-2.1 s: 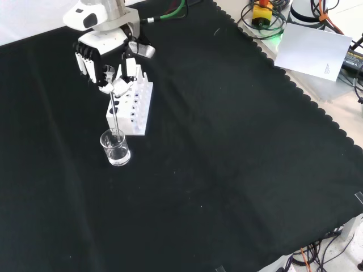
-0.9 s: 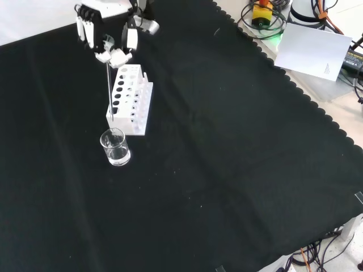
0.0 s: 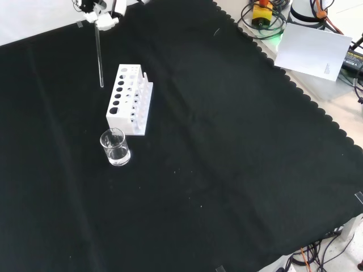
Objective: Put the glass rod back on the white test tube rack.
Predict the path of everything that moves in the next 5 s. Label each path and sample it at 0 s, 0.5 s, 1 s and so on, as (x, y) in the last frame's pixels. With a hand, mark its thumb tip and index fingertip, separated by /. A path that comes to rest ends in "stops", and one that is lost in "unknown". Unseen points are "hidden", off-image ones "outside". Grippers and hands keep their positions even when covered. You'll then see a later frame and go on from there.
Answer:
glass rod: (99, 54) (99, 40) (103, 37) (113, 35) (125, 34) (131, 36) (130, 41) (127, 44) (126, 47) stops
five-fingered robot hand: (101, 24)/(92, 18) (99, 12)/(91, 5) (104, 9)/(96, 2) (115, 6)/(107, 1) (128, 5)/(120, 0) (135, 7)/(127, 1) (134, 13)/(125, 7) (129, 16)/(121, 10) (127, 22)/(118, 16) (127, 24)/(118, 18) (128, 25)/(119, 19)

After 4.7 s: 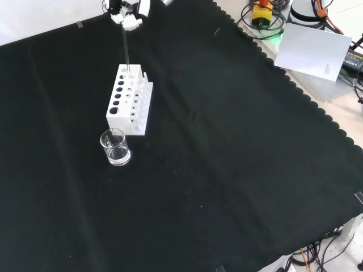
glass rod: (126, 49) (127, 49) (126, 49) (126, 50) (127, 53) (127, 58) (127, 64) (127, 68) stops
five-fingered robot hand: (127, 24)/(119, 19) (128, 25)/(120, 19) (127, 25)/(118, 19) (126, 26)/(118, 20) (127, 29)/(118, 24) (127, 35)/(119, 30) (126, 43)/(118, 38) (126, 48)/(117, 43) (126, 49)/(117, 45) (126, 50)/(116, 46) (125, 50)/(114, 47)

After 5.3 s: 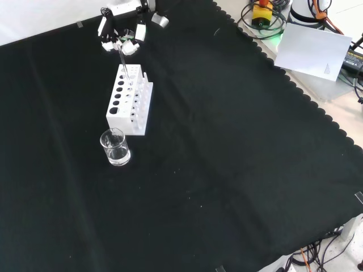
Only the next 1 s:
five-fingered robot hand: (126, 50)/(108, 46) (125, 41)/(107, 36) (124, 23)/(112, 18)

